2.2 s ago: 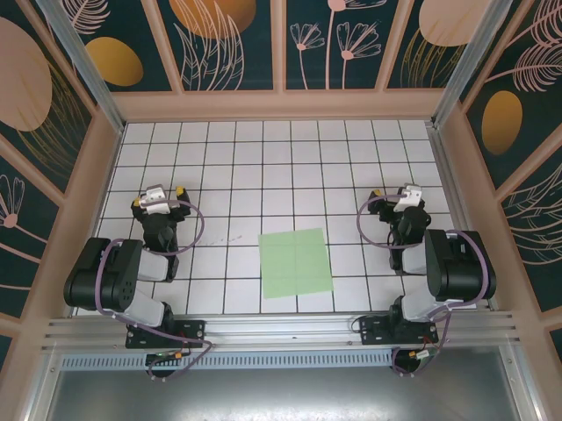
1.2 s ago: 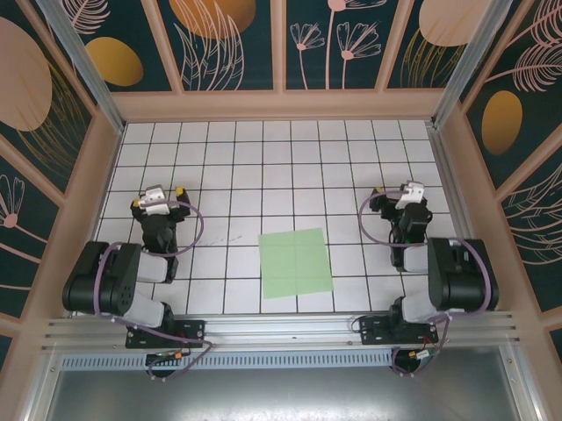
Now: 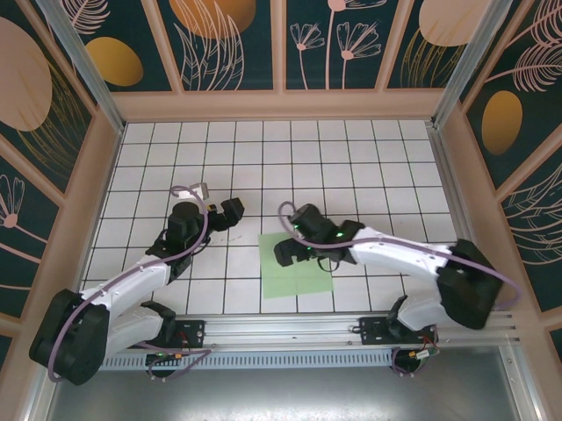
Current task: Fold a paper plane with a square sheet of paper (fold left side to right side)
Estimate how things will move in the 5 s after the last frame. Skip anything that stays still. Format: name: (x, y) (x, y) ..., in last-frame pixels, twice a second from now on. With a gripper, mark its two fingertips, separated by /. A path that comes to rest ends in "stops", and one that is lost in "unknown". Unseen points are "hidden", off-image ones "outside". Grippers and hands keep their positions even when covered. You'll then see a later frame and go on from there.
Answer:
light green square paper: (295, 262) (295, 262) (294, 257) (293, 230) (293, 225) (293, 225) (293, 224) (293, 223) (291, 222) (295, 213) (306, 192)
robot's left gripper: (216, 206)/(239, 201) (207, 203)/(231, 196) (205, 205)/(229, 197) (204, 206)/(229, 198) (225, 209)/(245, 203) (256, 233)/(267, 228) (267, 235)/(278, 231) (267, 236)/(277, 233) (267, 236)/(276, 232) (249, 204)/(263, 200) (239, 173)/(255, 186)
robot's right gripper: (282, 252)/(310, 242) (282, 261)/(309, 248) (283, 256)/(309, 245) (282, 226)/(308, 219) (281, 213)/(308, 205) (298, 202)/(325, 198) (297, 207)/(324, 203) (292, 211)/(317, 206) (287, 217)/(304, 214) (288, 207)/(298, 206) (297, 188)/(303, 182)

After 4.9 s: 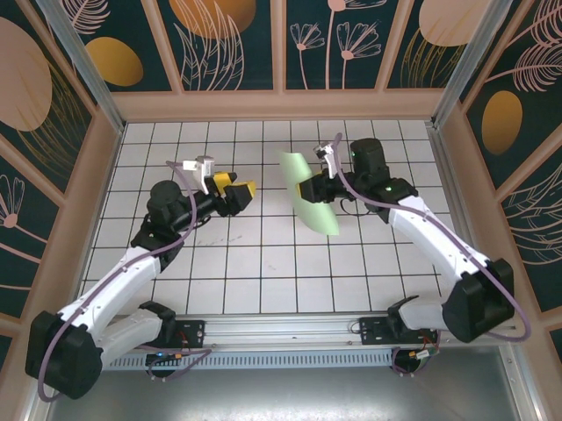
light green square paper: (309, 193) (296, 192) (293, 192) (297, 193) (296, 205) (290, 207) (291, 208) (295, 207) (299, 206) stops
robot's left gripper: (236, 175)/(253, 184) (256, 175)/(263, 197) (268, 188)/(269, 192) (275, 185)/(275, 186) (273, 209)/(274, 209) (268, 204)/(268, 204) (269, 202)/(270, 202) (277, 198)/(286, 198) (285, 201)/(296, 198) (291, 198)/(298, 196) (292, 198)/(297, 196)
robot's right gripper: (296, 187)/(304, 183) (296, 191)/(299, 182) (298, 190)/(302, 179) (314, 176)/(335, 168) (320, 192)/(337, 191) (314, 208)/(317, 208) (310, 208)/(313, 208) (310, 208)/(313, 208) (309, 208)/(313, 208) (313, 203)/(319, 204) (305, 196)/(313, 200)

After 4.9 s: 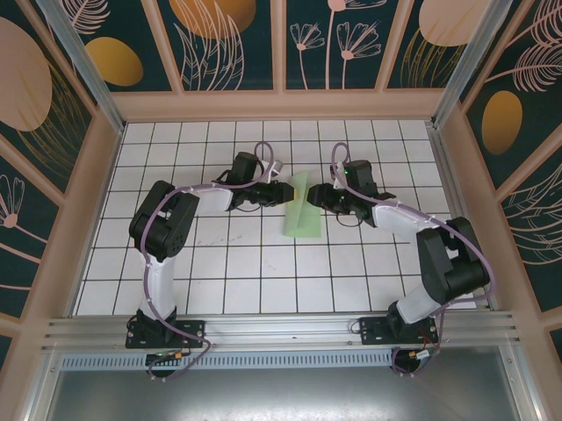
robot's left gripper: (292, 198)/(297, 197) (292, 197)/(297, 195) (288, 197)/(294, 195) (281, 199)/(291, 197) (287, 202)/(298, 201) stops
robot's right gripper: (307, 196)/(316, 199) (301, 200)/(307, 203) (305, 200)/(306, 200) (313, 208)/(314, 208) (315, 209)/(316, 209) (314, 207)/(321, 209) (339, 194)/(356, 201) (344, 194)/(363, 204) stops

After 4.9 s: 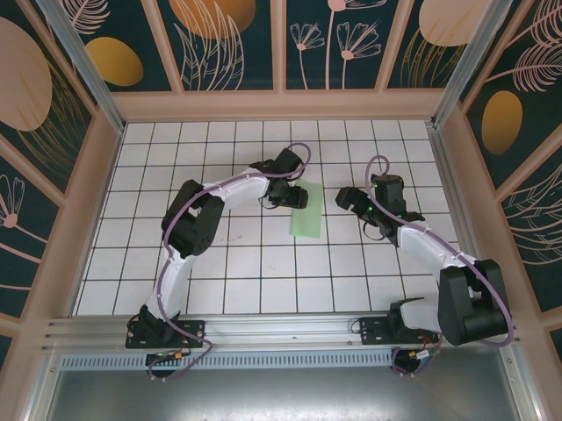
robot's left gripper: (288, 202)/(302, 204) (288, 202)/(301, 204) (288, 202)/(300, 204) (288, 202)/(301, 204) (288, 202)/(301, 205) (288, 202)/(301, 205) (288, 203)/(301, 205) (288, 203)/(301, 205) (287, 202)/(301, 204) (287, 191)/(301, 193) (302, 202)/(309, 203)
robot's right gripper: (341, 196)/(361, 207) (341, 196)/(361, 207) (341, 196)/(361, 207) (341, 198)/(361, 208) (339, 198)/(359, 209) (336, 200)/(352, 209) (326, 210)/(329, 211) (317, 208)/(317, 208) stops

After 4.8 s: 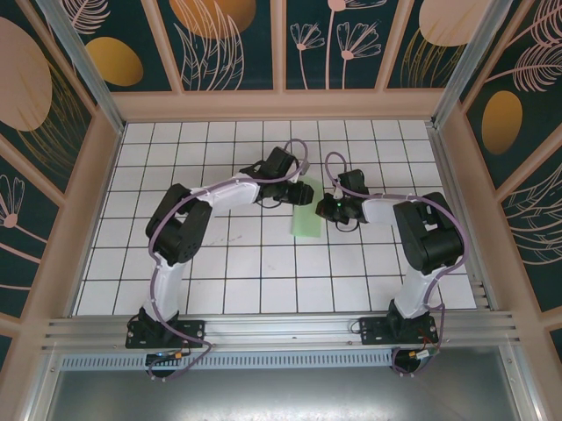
robot's left gripper: (302, 196)/(310, 197) (298, 207)/(306, 208) (292, 207)/(299, 208) (288, 202)/(294, 203) (300, 206)/(305, 207) (299, 211)/(304, 212) (299, 211)/(304, 212) (299, 211)/(303, 212) (298, 220)/(302, 222) (294, 237)/(299, 238) (291, 221)/(295, 222)
robot's right gripper: (318, 212)/(318, 212) (318, 212)/(318, 212) (317, 212)/(318, 212) (317, 212)/(318, 212) (317, 212)/(318, 212) (317, 211)/(317, 212) (312, 199)/(312, 199) (309, 201)/(309, 201) stops

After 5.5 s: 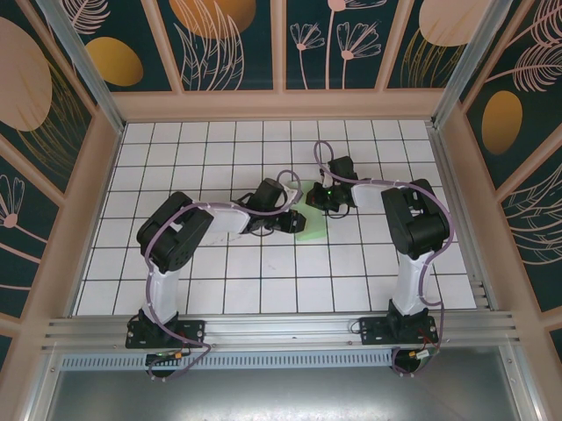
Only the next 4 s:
robot's left gripper: (301, 224)/(305, 225) (301, 233)/(305, 234) (296, 246)/(300, 248) (294, 208)/(299, 209) (297, 213)/(302, 214) (296, 215)/(301, 215) (295, 215)/(300, 215) (295, 214)/(301, 215) (296, 203)/(302, 204)
robot's right gripper: (308, 202)/(308, 202) (308, 202)/(308, 202) (308, 202)/(308, 202) (308, 202)/(308, 203) (307, 202)/(308, 202) (310, 195)/(313, 196) (313, 218)/(314, 218) (317, 228)/(318, 228) (317, 228)/(318, 228)

